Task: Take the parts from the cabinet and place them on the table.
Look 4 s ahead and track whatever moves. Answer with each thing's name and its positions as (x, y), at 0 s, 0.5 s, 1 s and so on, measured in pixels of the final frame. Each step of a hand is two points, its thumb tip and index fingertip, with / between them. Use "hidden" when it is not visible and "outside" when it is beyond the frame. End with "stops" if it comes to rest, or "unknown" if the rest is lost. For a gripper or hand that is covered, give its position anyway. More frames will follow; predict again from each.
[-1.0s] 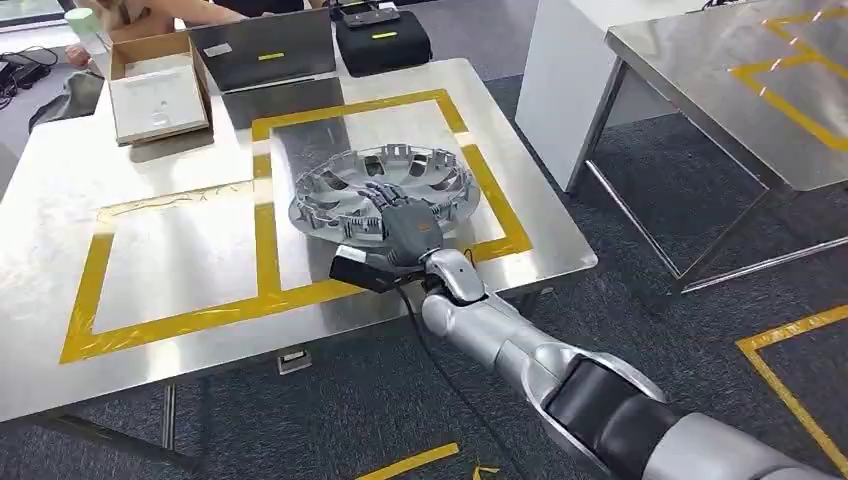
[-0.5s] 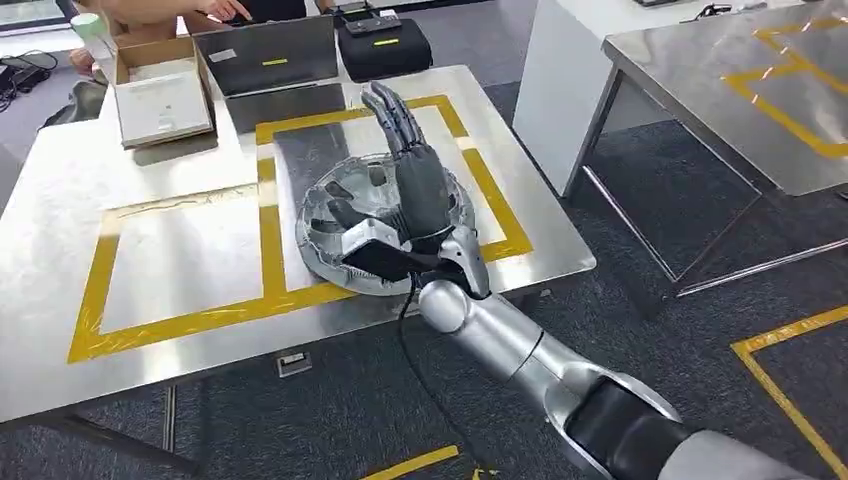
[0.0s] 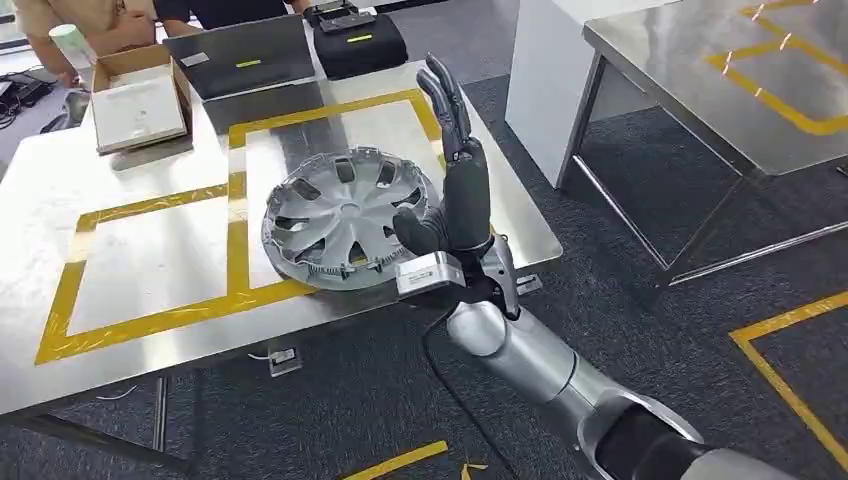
silver wheel cover: (351, 219) (347, 197) (343, 175) (341, 156) (340, 136) (343, 123) (348, 98) (376, 85) (354, 74)
right robot hand: (401, 215)/(421, 74) (423, 209)/(451, 80) (444, 204)/(480, 85) outside outside outside outside outside outside

